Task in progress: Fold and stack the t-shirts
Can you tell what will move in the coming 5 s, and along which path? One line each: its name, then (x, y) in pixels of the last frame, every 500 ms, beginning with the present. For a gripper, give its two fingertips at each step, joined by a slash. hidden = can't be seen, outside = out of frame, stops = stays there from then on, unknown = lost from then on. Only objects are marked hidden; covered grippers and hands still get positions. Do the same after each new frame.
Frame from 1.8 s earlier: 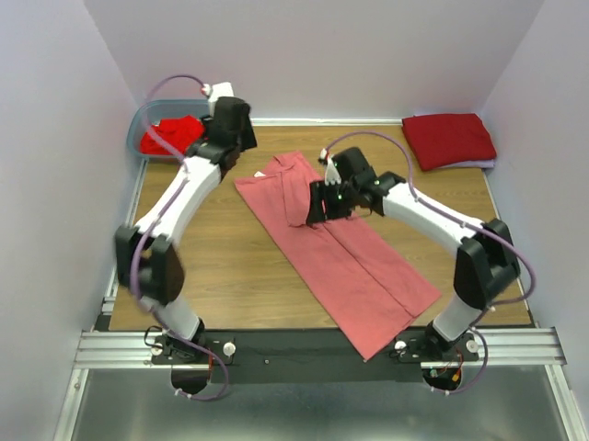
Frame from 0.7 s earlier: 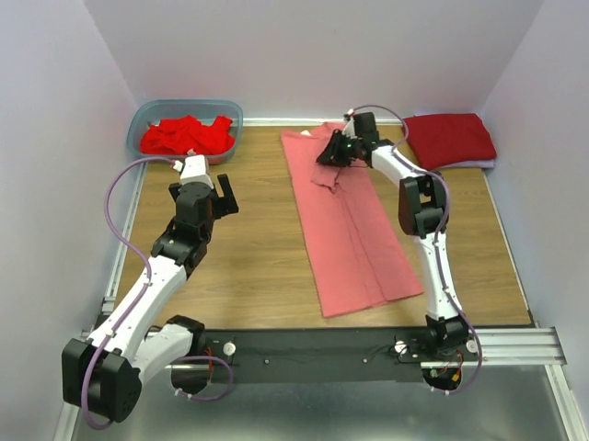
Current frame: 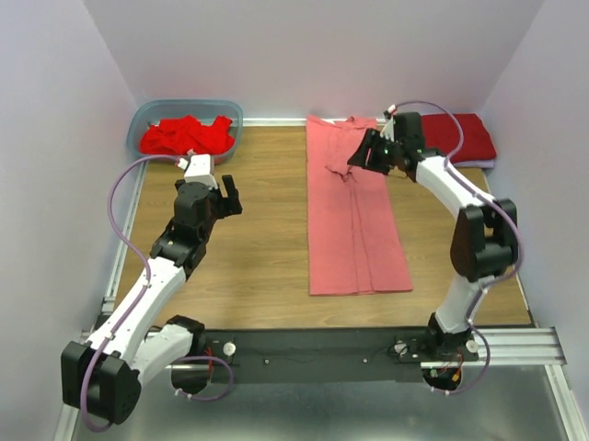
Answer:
robot's left gripper: (208, 193)/(236, 190) (209, 193)/(237, 191) (210, 194)/(237, 193) (211, 197)/(238, 195) (211, 197)/(238, 196) (212, 199)/(239, 197) (212, 199)/(239, 198) (213, 201)/(239, 199) (216, 203)/(242, 202) (220, 206)/(246, 206) (223, 207)/(248, 208)
robot's right gripper: (348, 164)/(361, 169) (360, 268)/(372, 267) (367, 275)/(377, 275) (374, 281)/(376, 281) (375, 280)/(375, 280) (376, 281)/(377, 281) (374, 279)/(374, 279) (372, 279)/(372, 279) (365, 285)/(365, 285) (359, 281)/(359, 281) (356, 282)/(356, 282)

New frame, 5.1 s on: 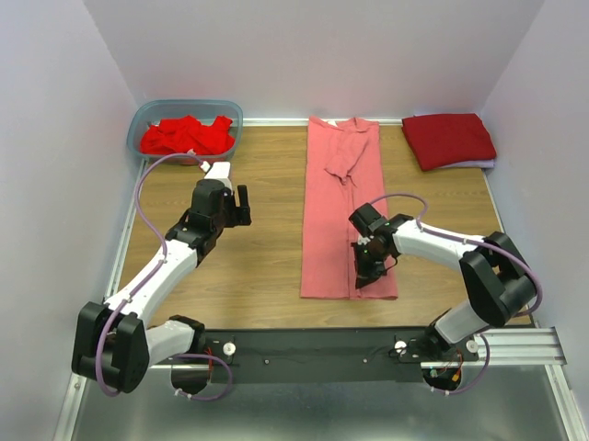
pink t-shirt: (347, 210) (347, 210) (347, 210) (347, 210) (345, 209) (326, 207) stops
robot's left gripper: (223, 208)/(249, 208) (226, 209)/(251, 209) (258, 219)/(279, 222) (308, 243)/(325, 248) (307, 253)/(322, 257) (287, 252)/(304, 254) (278, 238)/(297, 240) (266, 257)/(286, 258) (267, 263)/(287, 264) (267, 266)/(286, 268) (269, 272)/(285, 274)
robot's right gripper: (357, 286)/(357, 286) (345, 258)/(357, 258) (357, 212)/(365, 213) (349, 176)/(355, 178) (333, 167)/(339, 168) (317, 164)/(324, 166) (351, 212)/(367, 214) (370, 274)/(383, 277) (366, 280)/(376, 284) (367, 282)/(372, 284) (370, 286)/(370, 286)

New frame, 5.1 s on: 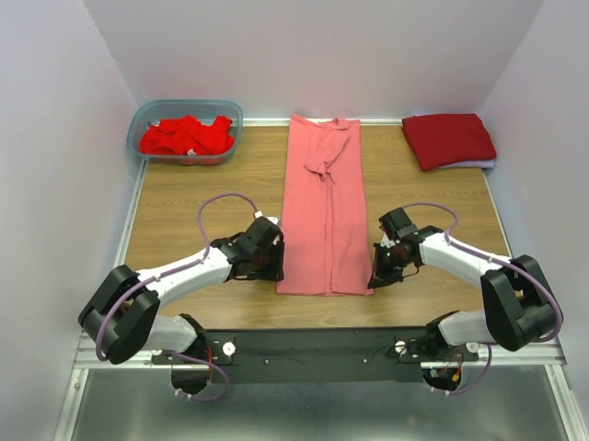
pink t-shirt: (325, 208) (325, 208) (325, 208) (325, 211) (321, 222) (319, 200) (318, 194) (318, 192) stops
robot's left gripper: (269, 275)/(283, 277) (273, 279)/(285, 280) (275, 281)/(285, 283) (283, 292)/(283, 292) (285, 292)/(285, 292) (281, 223)/(281, 223) (273, 203)/(273, 203) (276, 195)/(276, 195) (268, 198)/(281, 198) (288, 198)/(297, 198) (297, 237)/(302, 238)
robot's right gripper: (370, 286)/(370, 286) (369, 287)/(369, 287) (369, 286)/(369, 286) (368, 288)/(368, 288) (372, 283)/(372, 283) (364, 226)/(364, 226) (362, 200)/(362, 200) (362, 199)/(362, 199) (359, 198)/(360, 198) (340, 199)/(345, 199) (328, 215)/(328, 215)

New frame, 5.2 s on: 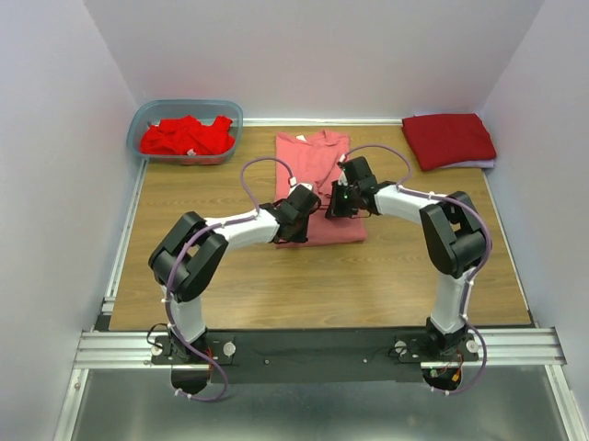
pink t-shirt: (318, 189) (312, 190) (306, 202) (302, 209) stops
robot's left gripper: (297, 237)/(302, 238) (295, 240)/(300, 241) (285, 256)/(290, 257) (281, 261)/(286, 262) (280, 264)/(286, 265) (274, 251)/(283, 251) (267, 268)/(272, 268) (270, 269)/(275, 269) stops
robot's right gripper: (327, 215)/(327, 215) (332, 181)/(332, 181) (310, 205)/(311, 205) (290, 233)/(291, 232) (296, 202)/(297, 202) (291, 207)/(302, 201) (274, 233)/(285, 224) (278, 233)/(290, 220) (280, 231)/(296, 213) (283, 203)/(300, 184) (301, 194)/(320, 178)

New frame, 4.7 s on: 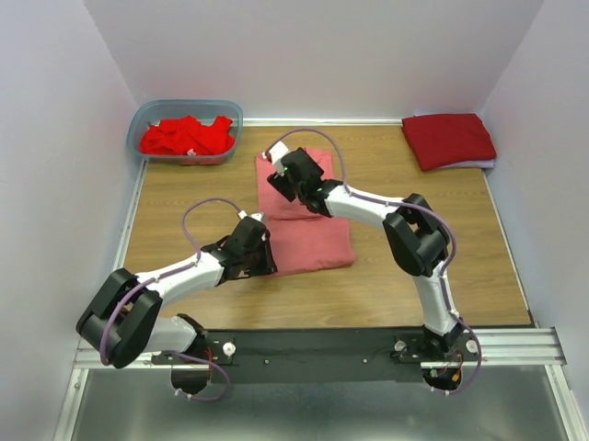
robot's left gripper: (272, 269)/(277, 269) (272, 269)/(276, 269) (272, 269)/(276, 269) (268, 259)/(272, 258) (262, 213)/(266, 212) (259, 211)/(262, 209) (278, 232)/(281, 231) (272, 262)/(275, 260) (250, 233)/(256, 231) (236, 227)/(243, 226) (236, 232)/(247, 229)
robot's right gripper: (289, 185)/(307, 168) (298, 209)/(317, 191) (300, 214)/(317, 196) (330, 178)/(346, 171) (329, 202)/(332, 203) (342, 208)/(343, 209) (329, 235)/(330, 236) (339, 259)/(340, 261) (301, 244)/(303, 246) (287, 267)/(289, 269) (302, 252)/(305, 253)

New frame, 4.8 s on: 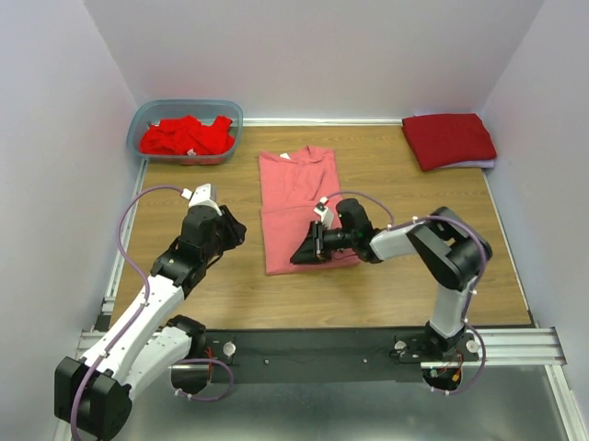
pink t-shirt: (306, 210) (306, 211) (306, 212) (306, 212) (306, 212) (306, 212) (305, 212) (304, 213) (303, 214) (310, 242) (316, 247)
robot's left gripper: (236, 229)/(244, 227) (240, 237)/(253, 234) (256, 256)/(273, 255) (258, 264)/(276, 263) (258, 266)/(276, 265) (257, 268)/(274, 267) (263, 267)/(277, 267) (262, 272)/(275, 271) (273, 270)/(273, 270) (277, 302)/(277, 302) (280, 290)/(280, 290)
robot's right gripper: (291, 260)/(293, 261) (309, 258)/(311, 259) (332, 235)/(347, 236) (352, 259)/(370, 260) (350, 262)/(363, 262) (351, 260)/(352, 260) (349, 260)/(349, 260) (348, 260)/(348, 260) (347, 260)/(347, 260) (352, 302)/(352, 302) (363, 288)/(363, 288)

